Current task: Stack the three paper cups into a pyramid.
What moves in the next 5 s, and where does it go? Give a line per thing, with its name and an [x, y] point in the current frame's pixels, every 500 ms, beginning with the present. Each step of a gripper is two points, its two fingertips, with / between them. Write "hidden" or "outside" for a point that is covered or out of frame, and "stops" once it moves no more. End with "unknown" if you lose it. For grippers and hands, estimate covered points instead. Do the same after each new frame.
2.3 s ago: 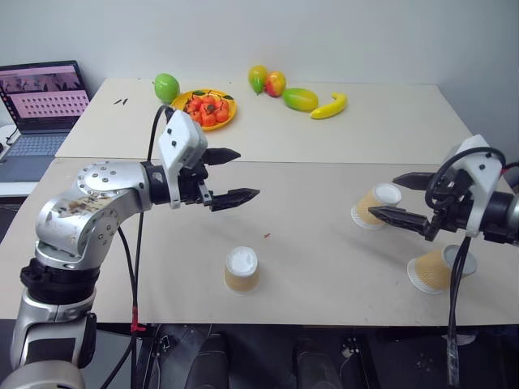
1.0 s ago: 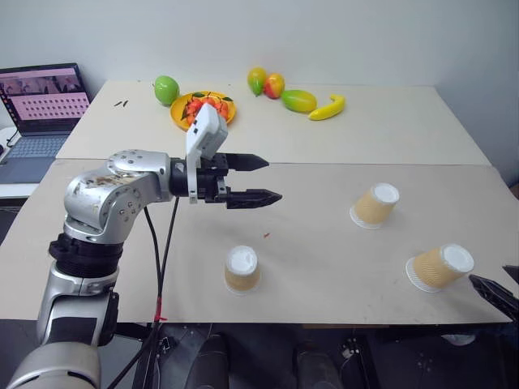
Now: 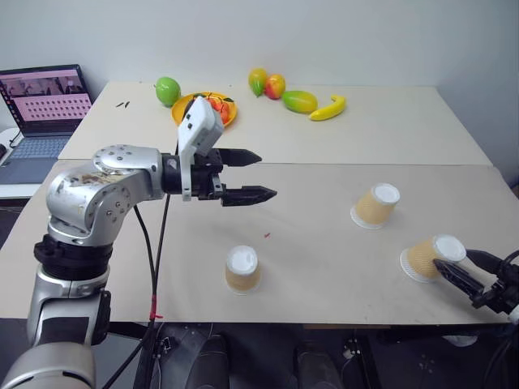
brown paper cup: [431, 259] [425, 248] [412, 210] [347, 209] [298, 221] [289, 217] [281, 214] stops
brown paper cup: [375, 207] [375, 207] [375, 207] [375, 207] [374, 206] [371, 205] [368, 204] [371, 205] [374, 206] [370, 204] [363, 201]
left gripper: [262, 159]/[277, 192] [261, 163]/[277, 195] [253, 170]/[268, 203] [250, 176]/[264, 210] [245, 177]/[260, 212] [236, 185]/[252, 221] [229, 190]/[247, 229] [235, 189]/[252, 227] [242, 188]/[258, 225] [247, 186]/[262, 222] [249, 185]/[263, 221]
right gripper: [462, 250]/[433, 260] [452, 237]/[425, 245] [441, 190]/[414, 211] [368, 181]/[351, 215] [310, 196]/[299, 227] [298, 195]/[289, 222] [288, 193]/[281, 216] [340, 172]/[327, 196] [391, 152]/[372, 176] [421, 174]/[399, 194] [401, 191]/[380, 207]

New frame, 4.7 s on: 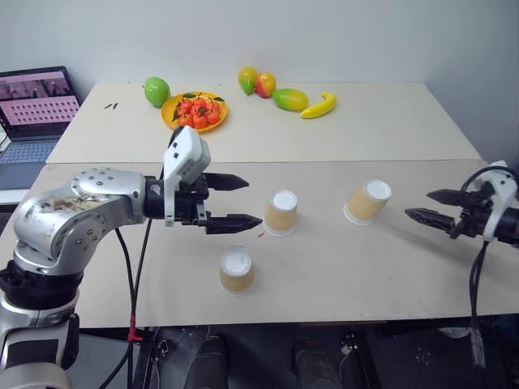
brown paper cup: [367, 203] [361, 200] [358, 200] [346, 201] [324, 207] [314, 214] [310, 217] stops
left gripper: [249, 185]/[263, 220] [250, 185]/[264, 221] [248, 184]/[263, 221] [244, 190]/[259, 226] [241, 193]/[255, 229] [240, 190]/[254, 227] [239, 190]/[254, 227] [237, 194]/[252, 231] [227, 219]/[241, 257] [217, 244]/[230, 284] [226, 248]/[239, 287]
right gripper: [427, 194]/[405, 211] [384, 188]/[364, 205] [369, 178]/[349, 198] [355, 178]/[339, 198] [332, 181]/[318, 204] [320, 189]/[307, 212] [313, 185]/[303, 210] [327, 162]/[316, 190] [354, 167]/[342, 193] [381, 172]/[367, 196] [399, 168]/[385, 194]

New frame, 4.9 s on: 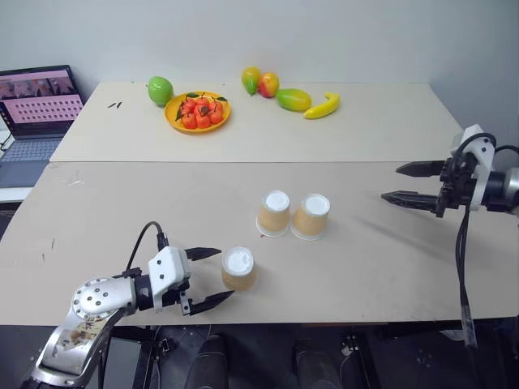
brown paper cup: [241, 270] [243, 258] [243, 257] [256, 216] [269, 175] [291, 173] [309, 177] [308, 182] [307, 188] stops
left gripper: [221, 251]/[234, 291] [242, 233]/[258, 271] [255, 228]/[268, 262] [269, 185]/[283, 216] [283, 142]/[298, 170] [309, 144]/[320, 171] [332, 151]/[338, 180] [331, 158]/[335, 187] [329, 165]/[332, 194] [332, 161]/[336, 199] [335, 144]/[341, 182]
right gripper: [396, 170]/[381, 195] [414, 158]/[400, 186] [416, 163]/[401, 191] [403, 177]/[388, 203] [389, 190]/[376, 216] [380, 204]/[364, 228] [371, 217]/[351, 239] [368, 219]/[349, 241] [366, 220]/[346, 243] [367, 220]/[347, 242] [365, 216]/[346, 238]

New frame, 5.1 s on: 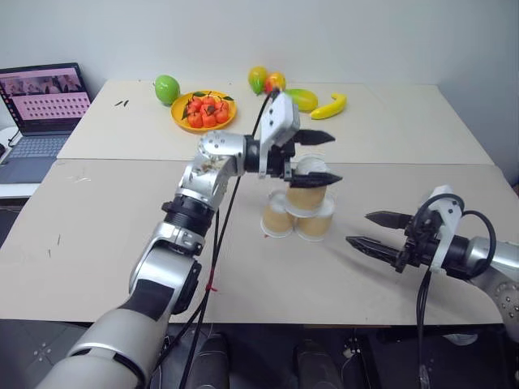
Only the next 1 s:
left gripper: [336, 139]/[342, 178] [341, 79]/[354, 122] [244, 151]/[262, 185]
right gripper: [365, 215]/[345, 237] [362, 214]/[343, 236] [393, 198]/[373, 222]

